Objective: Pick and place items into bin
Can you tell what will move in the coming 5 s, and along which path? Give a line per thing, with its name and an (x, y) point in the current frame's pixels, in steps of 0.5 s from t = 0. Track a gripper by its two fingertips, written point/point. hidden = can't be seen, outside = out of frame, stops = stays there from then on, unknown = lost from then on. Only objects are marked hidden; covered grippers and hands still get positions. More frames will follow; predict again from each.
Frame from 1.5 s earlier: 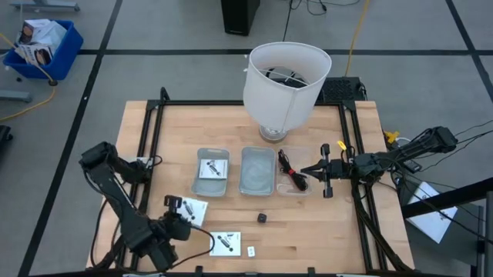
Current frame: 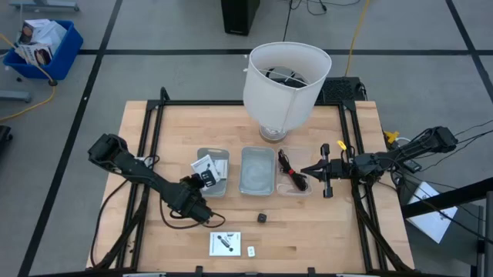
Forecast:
white product box: (206, 171) (208, 176) (210, 181) (210, 182) (210, 182) (210, 182) (210, 182) hidden (210, 182) stops
white product box: (225, 244) (225, 244) (225, 244) (225, 244) (225, 244) (225, 245) (225, 221) (222, 184) (212, 168) (211, 172) (211, 174)
robot's left gripper: (198, 174)/(196, 174) (205, 165)/(200, 168) (224, 221)/(221, 230) (229, 227)/(226, 235) (233, 232)/(231, 240) (234, 233)/(233, 237) (234, 227)/(234, 227) (204, 148)/(204, 148) (206, 159)/(206, 159) (203, 162)/(204, 162) (204, 161)/(210, 165)

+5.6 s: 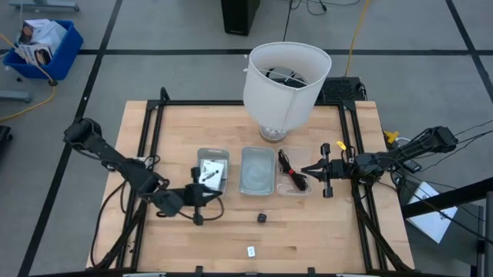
small black charger: (262, 218) (262, 218) (262, 218) (262, 218) (262, 218) (262, 218) (261, 216) (253, 200) (251, 172) (252, 167) (249, 168)
robot's left gripper: (223, 192)/(223, 193) (209, 181)/(209, 181) stops
robot's right gripper: (302, 169)/(302, 168) (298, 178)/(298, 175) (280, 202)/(277, 190) (268, 231)/(260, 219) (267, 227)/(258, 217) (265, 225)/(256, 216) (264, 225)/(258, 219) (256, 221)/(251, 214) (248, 172)/(247, 164) (249, 170)/(249, 163) (249, 171)/(250, 160)

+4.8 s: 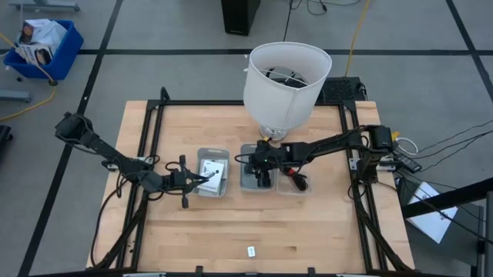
small white charger: (251, 252) (251, 252) (251, 252) (251, 252) (256, 252) (259, 253) (259, 254) (258, 250) (253, 239) (253, 224) (253, 219)
robot's right gripper: (249, 171)/(249, 161) (251, 190)/(248, 177) (261, 245)/(253, 233) (254, 257)/(244, 247) (255, 256)/(246, 247) (258, 256)/(248, 248) (264, 261)/(254, 251) (261, 254)/(253, 244) (258, 237)/(252, 227) (254, 230)/(248, 219) (250, 225)/(248, 213)

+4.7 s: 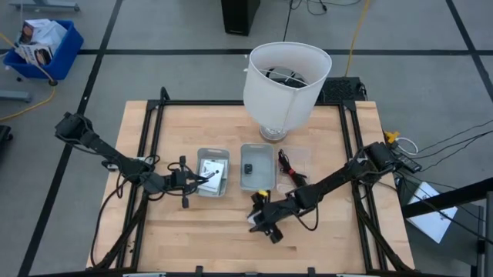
small white charger: (253, 219) (253, 219) (253, 219) (253, 210) (256, 167) hidden hidden (262, 166) stops
robot's left gripper: (209, 179)/(209, 181) (209, 179)/(209, 181) (209, 179)/(209, 181) (209, 179)/(209, 181) (209, 179)/(209, 181) (209, 179)/(209, 181) (208, 177)/(209, 179) (205, 179)/(205, 180) (201, 166)/(201, 166) (191, 162)/(191, 162) (195, 160)/(195, 160)
robot's right gripper: (252, 230)/(247, 219) (251, 227)/(250, 214) (253, 225)/(253, 213) (252, 220)/(251, 212) (257, 167)/(259, 160) (258, 162)/(260, 156) (256, 165)/(260, 153) (276, 177)/(276, 176) (300, 168)/(300, 167) (307, 164)/(307, 164) (311, 161)/(311, 161)

